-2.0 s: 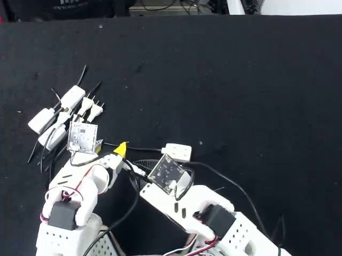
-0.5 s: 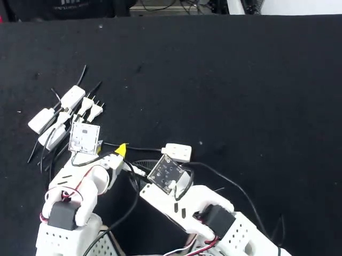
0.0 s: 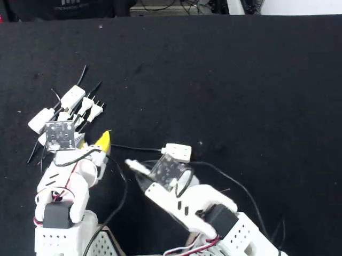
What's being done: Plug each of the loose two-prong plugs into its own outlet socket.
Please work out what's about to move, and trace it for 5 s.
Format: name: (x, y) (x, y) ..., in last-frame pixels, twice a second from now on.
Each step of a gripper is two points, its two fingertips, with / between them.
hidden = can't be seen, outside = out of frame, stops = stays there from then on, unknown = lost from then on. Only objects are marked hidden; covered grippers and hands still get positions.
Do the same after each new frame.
white two-prong plug with black cord: hidden hidden hidden hidden (194, 138) (190, 145) (188, 151) (187, 148) (186, 140) (186, 138) (188, 145)
right gripper: (127, 161)/(133, 171) (143, 147)/(148, 151) (159, 133)/(164, 132) (168, 138)/(175, 135) (188, 140)/(195, 137) (188, 147)/(194, 143) (186, 153)/(192, 148) (186, 150)/(191, 146) (184, 143)/(189, 138) (185, 141)/(190, 136) (186, 148)/(192, 143)

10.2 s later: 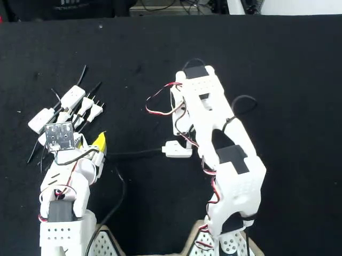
white outlet socket with black cord: (177, 149) (177, 150) (176, 149) (175, 149) (182, 146) (189, 143) (196, 140) (257, 119) (287, 110) hidden (292, 112)
white two-prong plug with black cord: (189, 145) (187, 145) (185, 145) (183, 146) (190, 146) (197, 146) (204, 146) hidden hidden hidden hidden
right gripper: (188, 147)/(193, 142) (186, 148)/(191, 143) (183, 147)/(189, 142) (181, 149)/(186, 142) (188, 149)/(193, 143) (195, 149)/(200, 143) (201, 149)/(207, 143) (260, 125)/(267, 123) (290, 115)/(297, 114) (292, 108)/(304, 109) (285, 87)/(305, 90)

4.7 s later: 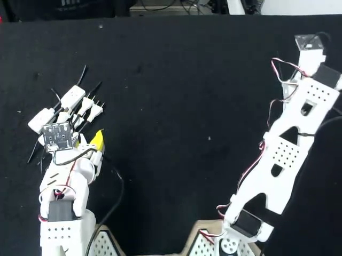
white outlet socket with black cord: (80, 146) (80, 146) (80, 146) (80, 146) (80, 146) (80, 146) (80, 146) (80, 147) (78, 149) (72, 136) (65, 111)
white outlet socket with black cord: (72, 98) (72, 98) (72, 98) (72, 98) (72, 98) (72, 98) (72, 98) (72, 98) (73, 98) (78, 90) (79, 86)
left gripper: (102, 129)/(79, 138) (102, 129)/(79, 138) (93, 129)/(70, 139) (93, 131)/(70, 139) (89, 132)/(67, 140) (80, 132)/(59, 140) (86, 133)/(64, 140) (91, 133)/(70, 141) (87, 138)/(70, 143) (84, 124)/(67, 129) (77, 106)/(58, 111)
right gripper: (291, 104)/(307, 107) (282, 75)/(304, 79) (249, 68)/(270, 70) (200, 104)/(218, 102) (161, 134)/(176, 127) (161, 134)/(176, 127) (161, 134)/(176, 128) (161, 134)/(176, 128) (161, 134)/(176, 128) (176, 128)/(192, 124) (189, 123)/(206, 121)

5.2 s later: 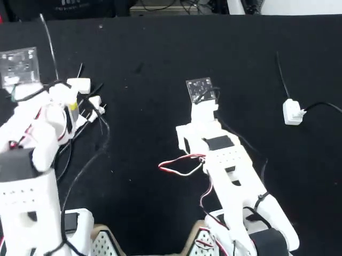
white outlet socket with black cord: (63, 100) (84, 105) (128, 140) (137, 148) (137, 148) (137, 148) (135, 147) (127, 145) (126, 145) (122, 145) (112, 145)
left gripper: (74, 101)/(54, 106) (96, 97)/(76, 100) (138, 138)/(120, 137) (131, 131)/(110, 135) (102, 134)/(82, 138) (88, 124)/(67, 129) (133, 148)/(114, 146) (122, 145)/(102, 145) (133, 141)/(112, 141) (131, 136)/(110, 137) (109, 130)/(88, 134)
right gripper: (192, 123)/(208, 121) (196, 122)/(213, 119) (215, 119)/(231, 121) stops

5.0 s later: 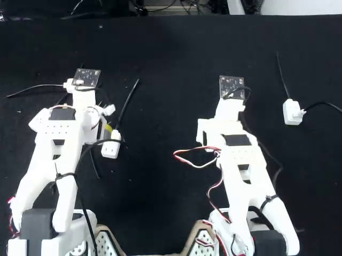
white outlet socket with black cord: (112, 145) (112, 145) (130, 146) (134, 146) (144, 151) (162, 162) (164, 163) (172, 132) stops
left gripper: (109, 130)/(88, 134) (98, 129)/(77, 134) (121, 146)/(102, 148) (120, 134)/(101, 137) (129, 131)/(109, 134) (152, 150)/(134, 149) (159, 166)/(143, 160) (171, 135)/(152, 136) (156, 121)/(136, 125) (151, 123)/(133, 127) (122, 111)/(100, 122)
right gripper: (215, 119)/(231, 121) (215, 119)/(231, 121) (215, 119)/(231, 121) (215, 119)/(231, 121) (215, 119)/(232, 121) (225, 117)/(241, 119) (248, 113)/(264, 117) (244, 111)/(260, 115) stops

